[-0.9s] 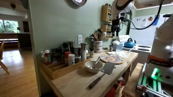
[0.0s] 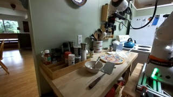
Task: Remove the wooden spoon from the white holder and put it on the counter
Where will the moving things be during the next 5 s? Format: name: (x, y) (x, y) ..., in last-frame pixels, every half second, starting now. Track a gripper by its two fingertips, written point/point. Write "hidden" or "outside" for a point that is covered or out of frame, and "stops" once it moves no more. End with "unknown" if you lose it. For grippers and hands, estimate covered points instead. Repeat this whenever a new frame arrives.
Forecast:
wooden spoon: (98, 41) (98, 41) (98, 41) (98, 41) (98, 41) (98, 41) (98, 40) (98, 38) (99, 35) (100, 32) (101, 31)
gripper: (113, 34)/(107, 33) (104, 32)/(97, 28) (100, 32)/(94, 28) (99, 34)/(94, 31) (99, 36)/(95, 34) (98, 37)/(96, 36) (97, 37)/(96, 36) (97, 33)/(96, 33) (97, 29)/(97, 28) (98, 27)/(98, 27) (102, 28)/(101, 28)

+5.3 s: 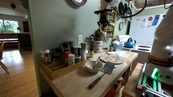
wooden spoon: (103, 34) (106, 41) (104, 46) (104, 48) (104, 49) (103, 50) (103, 51) (103, 53) stops
gripper: (103, 31)/(102, 31) (104, 38)/(104, 38) (102, 43)/(102, 43) (102, 46)/(101, 46) (101, 48)/(100, 48) (101, 48)/(100, 48) (101, 50)/(100, 49) (100, 53)/(100, 52) (101, 53)/(98, 52) (100, 49)/(95, 48) (104, 45)/(97, 44)

